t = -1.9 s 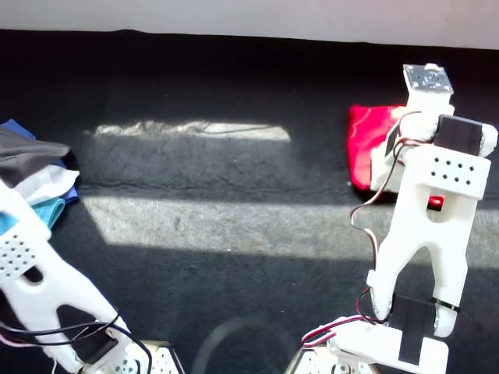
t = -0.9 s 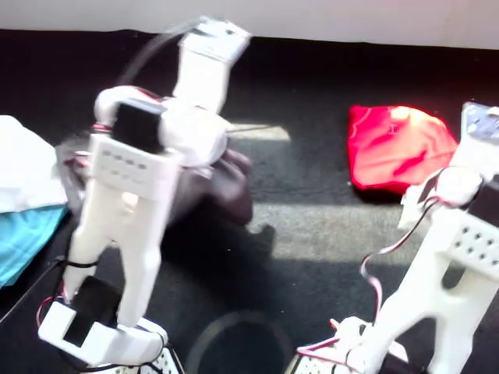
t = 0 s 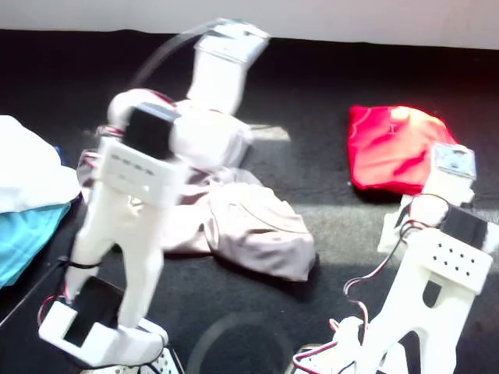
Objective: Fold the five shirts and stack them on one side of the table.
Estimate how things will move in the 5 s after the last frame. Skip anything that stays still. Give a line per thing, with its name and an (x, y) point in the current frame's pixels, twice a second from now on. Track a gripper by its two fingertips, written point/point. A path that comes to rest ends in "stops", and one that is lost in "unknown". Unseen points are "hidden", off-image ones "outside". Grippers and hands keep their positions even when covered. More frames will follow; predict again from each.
gray T-shirt: (195, 208) (195, 208) (195, 208) (195, 207) (197, 201) (250, 203) (263, 235) (271, 251) (276, 253) stops
left gripper: (238, 168)/(209, 161) (56, 176)/(28, 178) outside outside outside (60, 206)/(33, 205) (104, 199)/(74, 195) (170, 210)/(145, 201) (208, 228)/(188, 213) (203, 213)/(196, 207) (216, 200)/(198, 194)
right gripper: (391, 243)/(407, 249) (321, 185)/(345, 182) (184, 151)/(205, 141) (184, 155)/(197, 148) (193, 147)/(200, 143) (232, 121)/(240, 118) (266, 209)/(274, 204) (327, 256)/(335, 253) (363, 256)/(371, 254) stops

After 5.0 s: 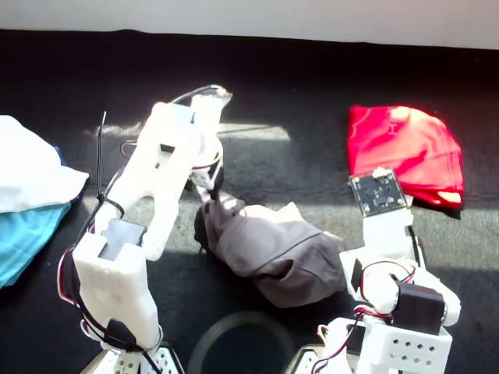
gray T-shirt: (276, 252) (276, 253) (263, 238) (218, 228) (207, 228) (205, 228) (204, 228) (206, 228) (218, 211) (230, 202) (229, 234)
left gripper: (216, 200)/(198, 194) (221, 210)/(211, 206) (171, 179)/(164, 177) (82, 191)/(76, 192) (77, 216)/(60, 212) (41, 221)/(19, 221) (30, 225)/(8, 226) (29, 226)/(7, 227) (57, 208)/(41, 210) (87, 184)/(74, 186) (113, 166)/(87, 166)
right gripper: (366, 256)/(374, 253) (366, 256)/(374, 253) (366, 256)/(374, 253) (344, 213)/(368, 210) (228, 164)/(252, 153) (169, 177)/(189, 165) (157, 189)/(173, 179) (165, 185)/(173, 179) (209, 133)/(217, 129) (258, 107)/(267, 104) (297, 219)/(305, 213)

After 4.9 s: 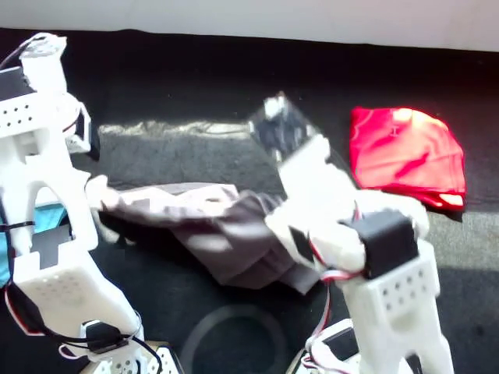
gray T-shirt: (228, 232) (234, 240) (243, 238) (252, 235) (259, 228) (265, 221) stops
left gripper: (97, 161)/(72, 161) (173, 187)/(149, 183) (161, 208)/(141, 201) (152, 225)/(135, 216) (155, 225)/(141, 218) (157, 226)/(147, 220) (165, 234)/(151, 225) (175, 248)/(155, 235) (179, 261)/(160, 250) (179, 260)/(160, 249) (179, 256)/(163, 248)
right gripper: (287, 206)/(296, 200) (337, 270)/(345, 266) (362, 234)/(371, 231) (383, 200)/(392, 200) (386, 181)/(394, 181) (388, 161)/(397, 162) (384, 152)/(393, 153) (378, 150)/(387, 150) stops

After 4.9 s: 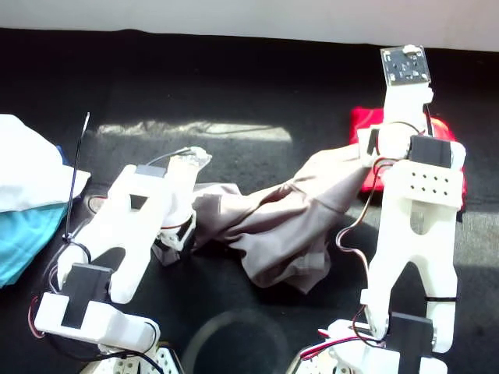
gray T-shirt: (267, 220) (270, 217) (279, 192) (277, 170) (279, 181) (280, 193) (278, 207) (274, 217) (262, 202) (247, 173) (235, 169)
left gripper: (179, 259)/(161, 250) (172, 237)/(165, 233) (147, 182)/(139, 180) (103, 134)/(95, 132) (73, 138)/(65, 138) (44, 143)/(35, 143) (24, 155)/(15, 156) (12, 179)/(3, 180) (38, 149)/(30, 150) (86, 96)/(78, 96) (121, 95)/(114, 95)
right gripper: (378, 150)/(387, 150) (377, 147)/(386, 147) (392, 100)/(401, 99) (433, 61)/(443, 60) (463, 69)/(468, 68) (493, 76)/(494, 76) outside outside outside (397, 1)/(407, 0) (331, 29)/(340, 27)

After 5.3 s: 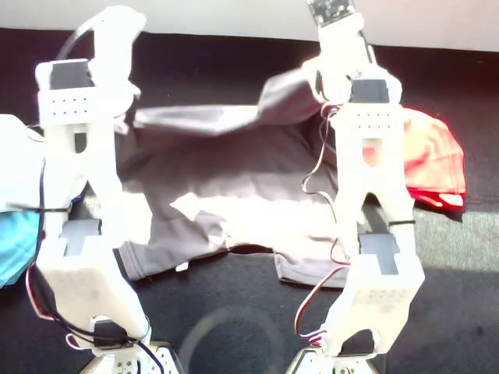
gray T-shirt: (232, 185) (234, 193) (233, 192) (228, 173) (252, 184) (256, 187) (257, 192) (251, 199) (240, 203) (217, 194) (217, 195)
left gripper: (134, 122)/(127, 121) (138, 174)/(130, 171) (119, 172)/(111, 169) (48, 128)/(41, 128) (2, 171)/(0, 175) outside outside outside (20, 155)/(12, 156) (68, 131)/(61, 131) (93, 119)/(85, 119)
right gripper: (321, 69)/(330, 66) (338, 112)/(346, 110) (350, 103)/(359, 102) (387, 34)/(398, 31) (443, 48)/(454, 46) (473, 60)/(482, 58) (487, 60)/(495, 59) (477, 44)/(487, 42) (440, 30)/(452, 28) (320, 31)/(329, 28) (303, 55)/(311, 52)

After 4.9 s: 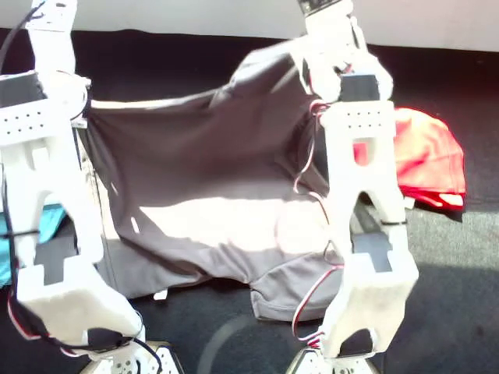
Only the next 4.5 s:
gray T-shirt: (217, 192) (218, 206) (220, 214) (224, 222) (228, 231) (231, 236) (232, 239) stops
left gripper: (90, 112)/(82, 113) (106, 145)/(99, 145) (113, 168)/(106, 166) (115, 204)/(108, 201) (117, 242)/(110, 238) (117, 265)/(110, 261) (118, 278)/(111, 273) (121, 287)/(110, 280) (132, 281)/(105, 266) (111, 235)/(91, 228)
right gripper: (304, 44)/(313, 41) (298, 97)/(306, 95) (308, 119)/(316, 117) (323, 131)/(330, 128) (336, 174)/(344, 172) (344, 223)/(353, 220) (343, 253)/(351, 250) (341, 278)/(351, 273) (336, 283)/(355, 273) (341, 223)/(363, 217)

